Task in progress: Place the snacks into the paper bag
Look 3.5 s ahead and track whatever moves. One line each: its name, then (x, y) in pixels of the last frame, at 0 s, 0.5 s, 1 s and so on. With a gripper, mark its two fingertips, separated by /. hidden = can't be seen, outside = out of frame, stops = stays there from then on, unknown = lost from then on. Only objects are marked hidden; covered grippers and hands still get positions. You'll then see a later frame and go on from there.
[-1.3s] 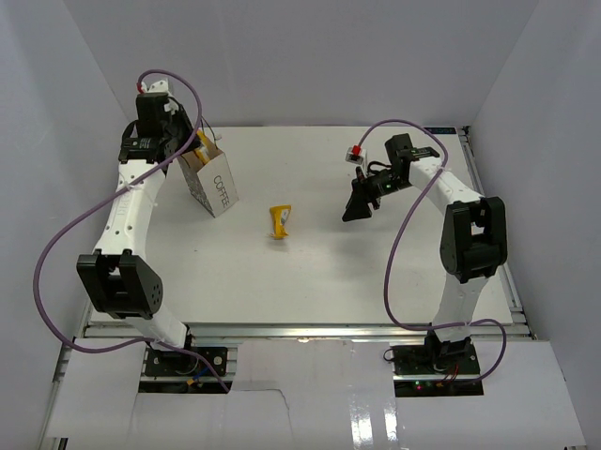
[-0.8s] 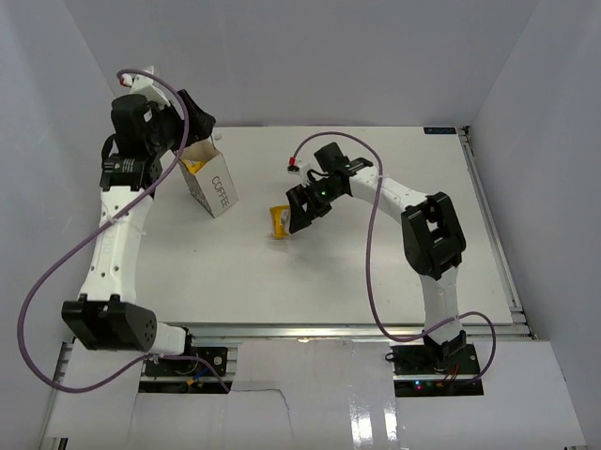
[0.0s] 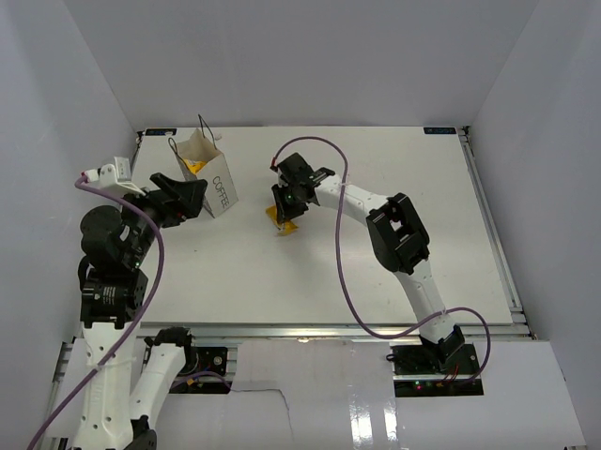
yellow snack packet: (282, 220) (250, 196) (192, 142) (185, 134) (187, 133) (199, 156) (204, 156) (204, 156)
robot's left gripper: (176, 186)/(204, 179) (171, 189)/(200, 182) (160, 189)/(191, 185) (154, 196)/(186, 193) (156, 202)/(189, 198) (153, 206)/(186, 203) (189, 204)/(217, 202) (209, 197)/(233, 195)
robot's right gripper: (279, 221)/(283, 220) (252, 199)/(253, 195) (192, 148)/(194, 141) (189, 139)/(192, 134) (185, 142)/(195, 128) (183, 151)/(199, 128) (293, 133)/(314, 109) (393, 176)/(424, 167)

